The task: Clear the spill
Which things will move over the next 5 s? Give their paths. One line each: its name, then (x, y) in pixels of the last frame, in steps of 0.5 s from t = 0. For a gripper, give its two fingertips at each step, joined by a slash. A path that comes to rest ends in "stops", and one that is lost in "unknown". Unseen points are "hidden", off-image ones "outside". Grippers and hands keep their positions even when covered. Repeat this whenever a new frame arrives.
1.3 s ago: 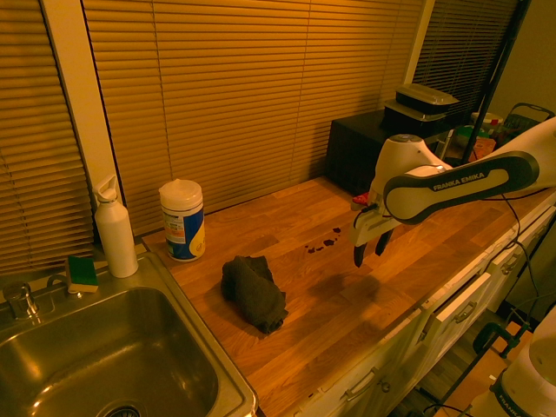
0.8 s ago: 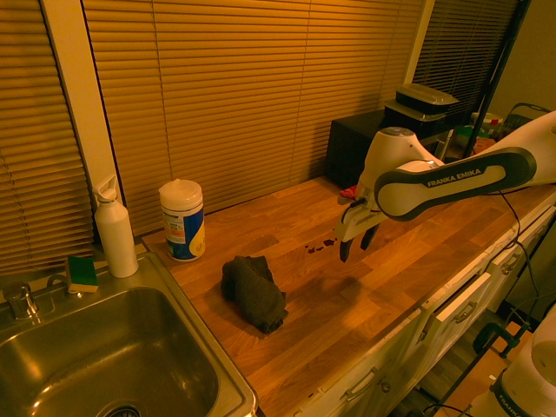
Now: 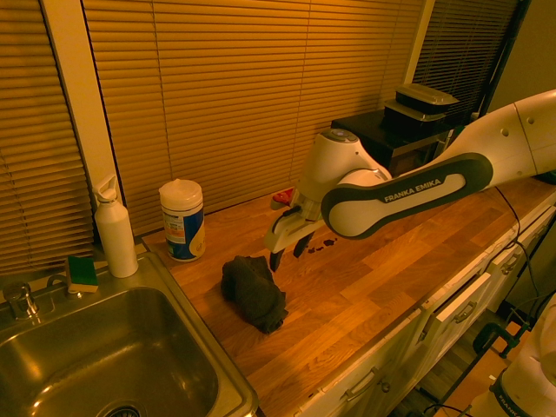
dark green cloth: (255, 293) (255, 293) (255, 293) (263, 286) (277, 276) (291, 265) (310, 253) (332, 241) (353, 229) (344, 236) (323, 260)
gripper: (296, 253)/(274, 265) (266, 263)/(242, 277) (260, 273)/(236, 288) (261, 273)/(240, 286) (265, 268)/(254, 274) (283, 253)/(279, 256) (314, 239)/(310, 241) (345, 226)/(340, 227) (356, 222)/(352, 222) (343, 228)/(338, 229) (319, 249)/(314, 251)

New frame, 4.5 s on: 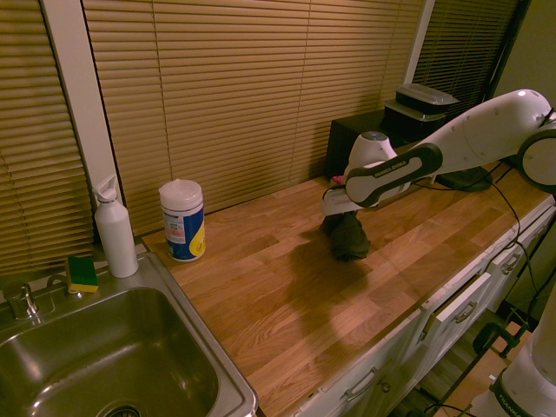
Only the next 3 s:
dark green cloth: (346, 235) (325, 258) (302, 272) (280, 284) (263, 294) stops
gripper: (344, 227)/(340, 228) (321, 248)/(316, 250) (298, 264)/(293, 267) (270, 274)/(264, 277) (259, 277)/(254, 281) (260, 275)/(252, 279) (267, 251)/(250, 261)

